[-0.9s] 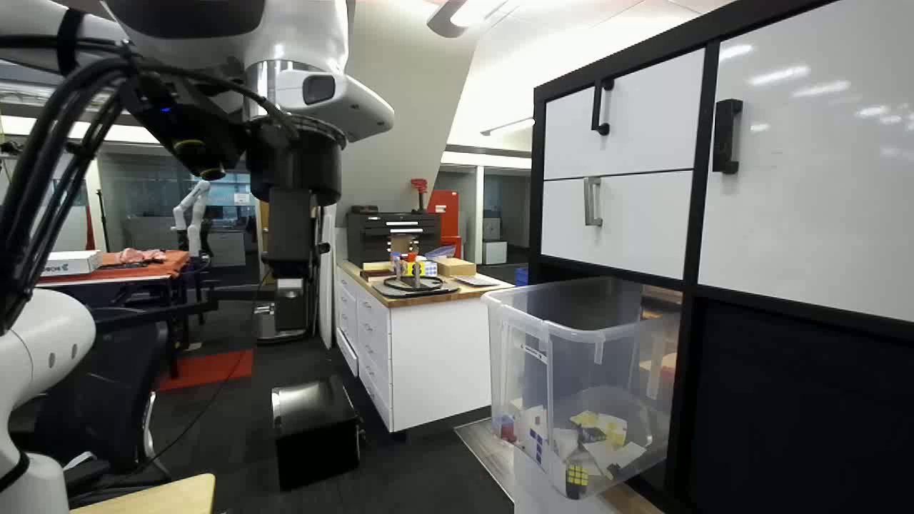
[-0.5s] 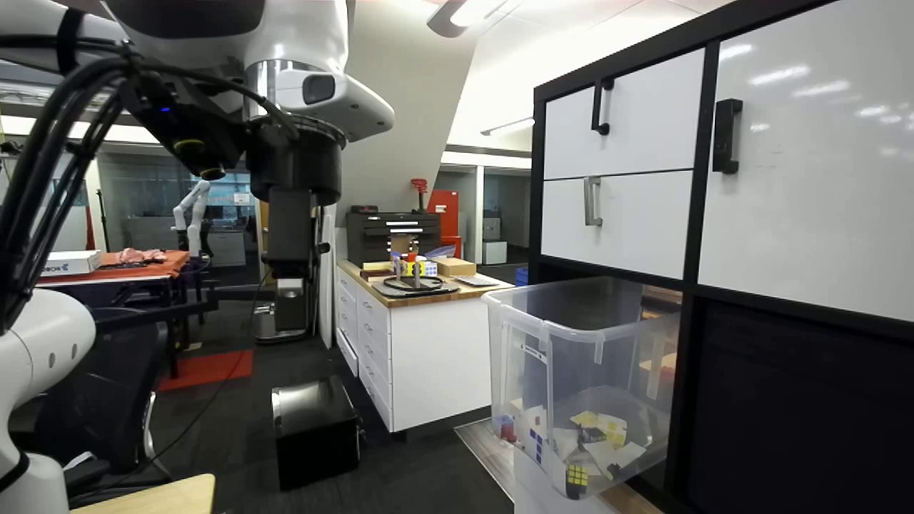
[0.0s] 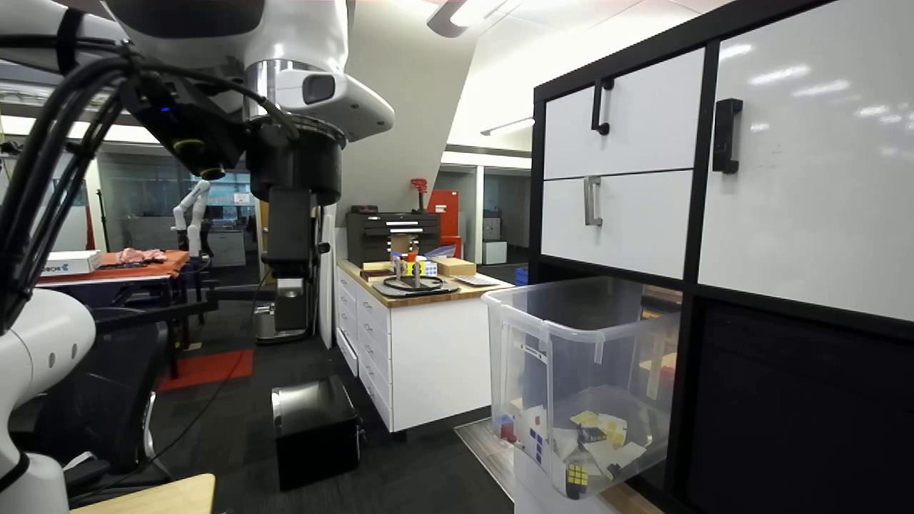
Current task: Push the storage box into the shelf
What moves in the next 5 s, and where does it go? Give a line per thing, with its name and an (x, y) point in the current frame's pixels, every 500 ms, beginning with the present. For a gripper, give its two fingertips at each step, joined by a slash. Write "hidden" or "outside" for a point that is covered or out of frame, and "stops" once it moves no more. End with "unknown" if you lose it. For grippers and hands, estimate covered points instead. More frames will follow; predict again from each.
gripper: (295, 328)/(302, 323) (295, 328)/(302, 323) (304, 326)/(309, 321) (339, 342)/(338, 332) (381, 355)/(371, 339) (411, 359)/(395, 342) (429, 363)/(408, 346) (433, 365)/(412, 349) (433, 365)/(412, 349) (449, 368)/(427, 350) (472, 385)/(448, 365)

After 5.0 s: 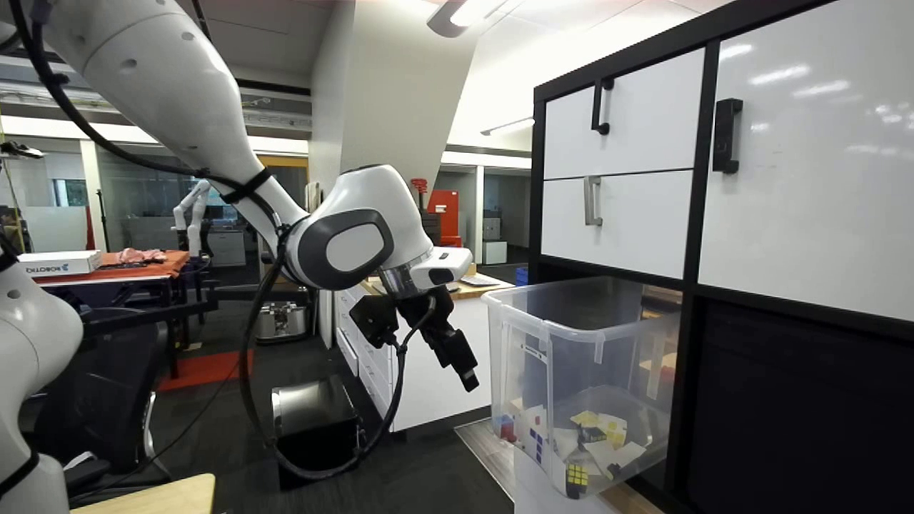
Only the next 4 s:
clear plastic storage box: (584, 381) (584, 381) (584, 381) (585, 380) (595, 377) (606, 372) (614, 368) stops
gripper: (472, 385)/(448, 365) (499, 379)/(472, 361) (516, 375)/(488, 357) (532, 369)/(503, 354) (545, 367)/(517, 351) (560, 361)/(530, 346) (574, 356)/(544, 342) (578, 355)/(548, 342) (560, 363)/(533, 347)

